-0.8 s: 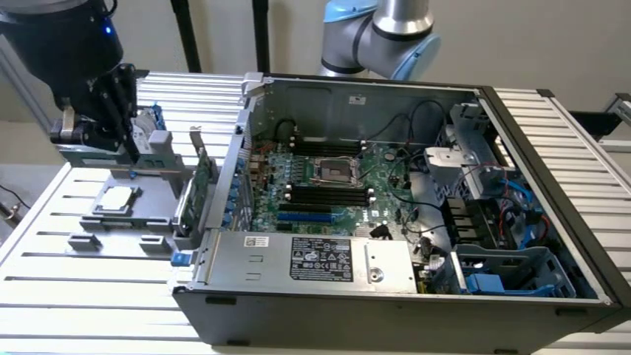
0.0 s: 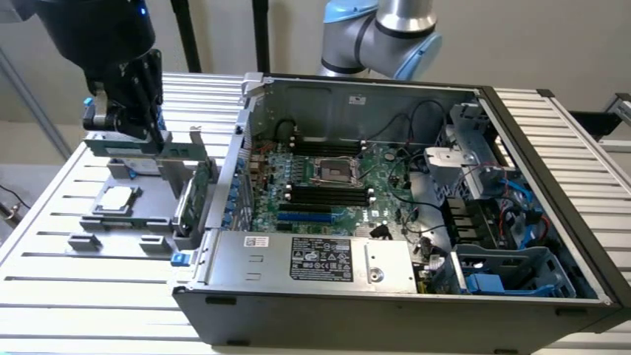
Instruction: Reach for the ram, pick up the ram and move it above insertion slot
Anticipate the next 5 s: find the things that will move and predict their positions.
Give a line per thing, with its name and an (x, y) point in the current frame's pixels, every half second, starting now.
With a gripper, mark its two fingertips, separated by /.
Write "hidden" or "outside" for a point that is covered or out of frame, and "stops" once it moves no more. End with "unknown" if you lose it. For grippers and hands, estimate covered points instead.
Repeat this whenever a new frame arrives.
green RAM stick: (146, 151) (162, 149) (179, 146) (195, 144) (218, 143) (236, 143) (252, 143) (272, 139) (291, 135) (301, 130) (311, 125)
gripper: (155, 150)/(154, 152) (173, 146)/(172, 148) (192, 144)/(191, 146) (210, 143)/(210, 145) (229, 142)/(228, 145) (248, 143)/(248, 145) (267, 142)/(267, 144) (286, 139)/(286, 141) (302, 135)/(302, 137) (314, 131)/(314, 133) (324, 125)/(325, 127)

